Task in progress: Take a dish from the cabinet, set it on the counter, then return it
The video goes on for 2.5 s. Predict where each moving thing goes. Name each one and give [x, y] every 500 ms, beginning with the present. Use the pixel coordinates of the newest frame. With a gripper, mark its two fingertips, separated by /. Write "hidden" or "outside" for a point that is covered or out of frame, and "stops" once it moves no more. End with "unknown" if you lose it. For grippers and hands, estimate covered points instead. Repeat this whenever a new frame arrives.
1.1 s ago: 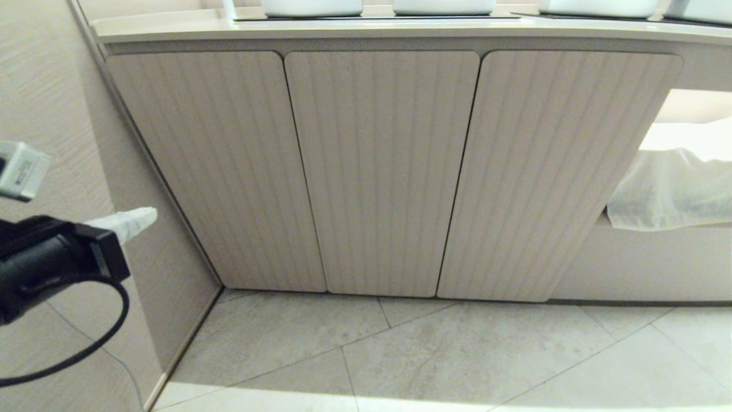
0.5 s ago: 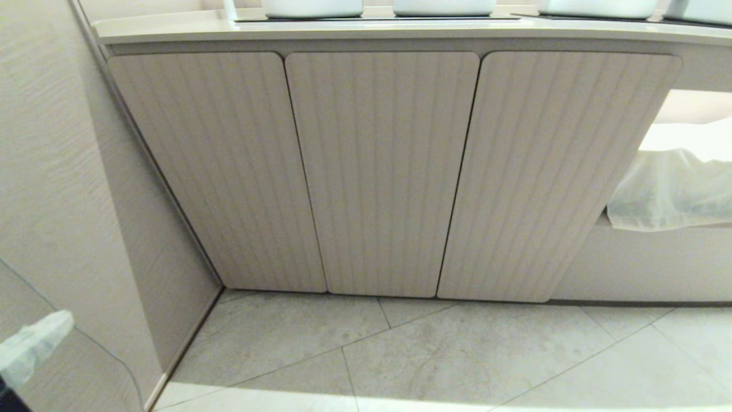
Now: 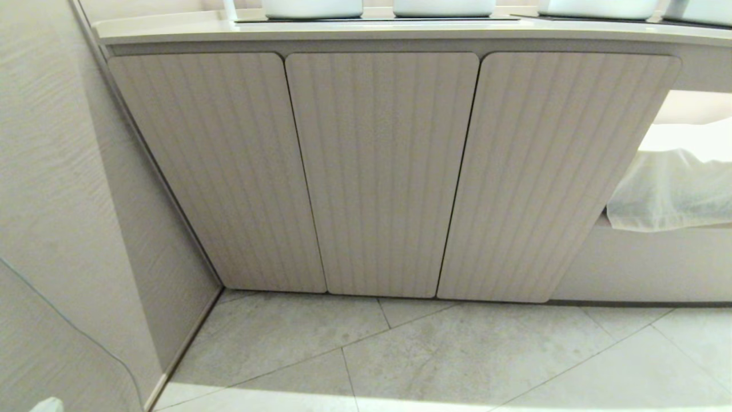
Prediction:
robot's left gripper: [44, 400]/[47, 400] [30, 402]/[33, 402] [27, 403]/[31, 404] outside outside outside

